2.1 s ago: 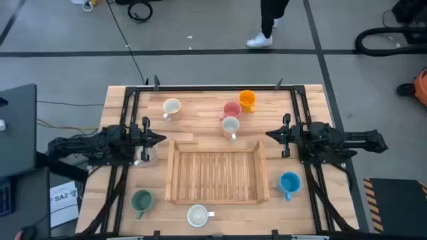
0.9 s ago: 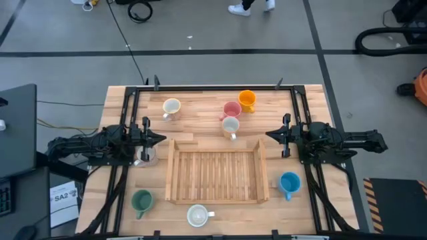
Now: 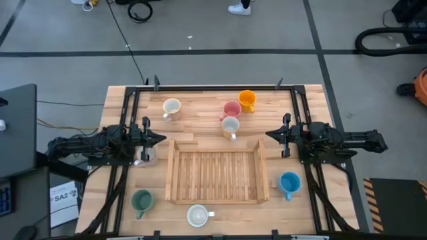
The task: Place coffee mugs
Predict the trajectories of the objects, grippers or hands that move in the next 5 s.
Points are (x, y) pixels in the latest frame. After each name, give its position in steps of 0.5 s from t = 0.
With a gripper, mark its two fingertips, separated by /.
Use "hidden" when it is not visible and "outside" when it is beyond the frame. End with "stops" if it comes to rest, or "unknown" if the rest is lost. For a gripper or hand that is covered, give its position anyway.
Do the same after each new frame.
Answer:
robot's right gripper: (265, 132)/(265, 132) (267, 130)/(267, 130) (273, 123)/(273, 122) (279, 117)/(278, 111) (276, 107)/(279, 101) (268, 98)/(275, 94) (258, 98)/(264, 94) (256, 98)/(263, 95) (252, 106)/(259, 102) (250, 111)/(256, 108) (251, 111)/(254, 109)

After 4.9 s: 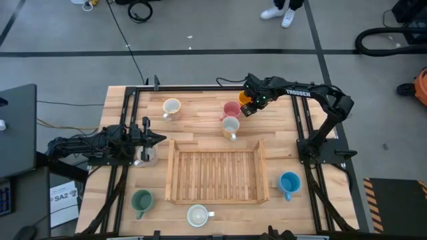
orange mug: (247, 101) (246, 101) (246, 100) (244, 92) (241, 83) (233, 99) (228, 119) (229, 139) (231, 159) (236, 166) (241, 173)
robot's right gripper: (250, 111)/(254, 108) (252, 110)/(253, 109) (252, 108)/(254, 108) (250, 101)/(251, 100) (248, 91)/(250, 89) (243, 107)/(244, 105) (240, 124)/(240, 122) (241, 147)/(240, 145) (246, 164)/(246, 161) (254, 182)/(255, 179) (252, 185)/(254, 183)

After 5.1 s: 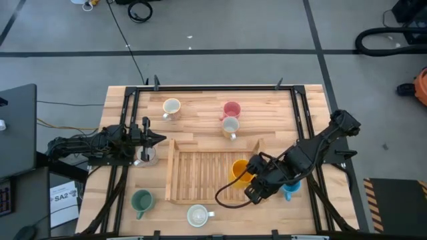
orange mug: (241, 174) (239, 185) (243, 196) (246, 191) (249, 186) (251, 184) (252, 187) (253, 188) (253, 182) (253, 180) (254, 178)
robot's right gripper: (251, 186)/(253, 185) (250, 200)/(251, 198) (249, 211)/(251, 210) (252, 205)/(254, 205) (253, 200)/(256, 200) (253, 198)/(255, 197) (255, 203)/(257, 203) (254, 201)/(257, 201) (253, 196)/(255, 196) (253, 193)/(255, 193) (256, 195)/(259, 195)

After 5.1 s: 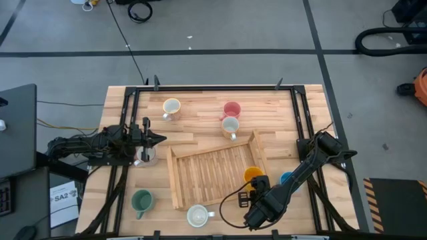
robot's right gripper: (256, 195)/(259, 195) (255, 194)/(258, 193) (257, 192)/(260, 192) (254, 197)/(258, 196) (255, 201)/(261, 200) (257, 206)/(263, 204) (256, 196)/(262, 192) (244, 162)/(248, 156) (241, 128)/(245, 123) (233, 106)/(235, 100) (226, 90)/(228, 85)

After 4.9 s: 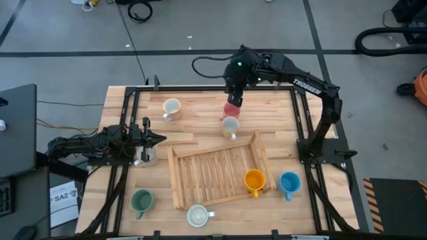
robot's right gripper: (225, 92)/(226, 86) (238, 95)/(241, 90) (242, 107)/(245, 103) (239, 118)/(241, 114) (236, 121)/(238, 117) (235, 122)/(238, 118) (236, 123)/(238, 118) (235, 125)/(237, 121) stops

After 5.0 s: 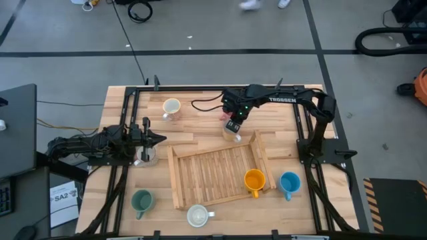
beige mug with white handle: (231, 130) (235, 137) (239, 144) (240, 151) (241, 153) (243, 153) (246, 154) stops
robot's right gripper: (235, 122)/(235, 122) (239, 123)/(239, 123) (240, 136)/(240, 136) (242, 142)/(242, 142) (245, 146)/(245, 145) (247, 146)/(247, 145) (246, 147)/(247, 145) (246, 148)/(247, 143) (246, 149)/(247, 142) (237, 146)/(239, 140) (228, 157)/(229, 150)

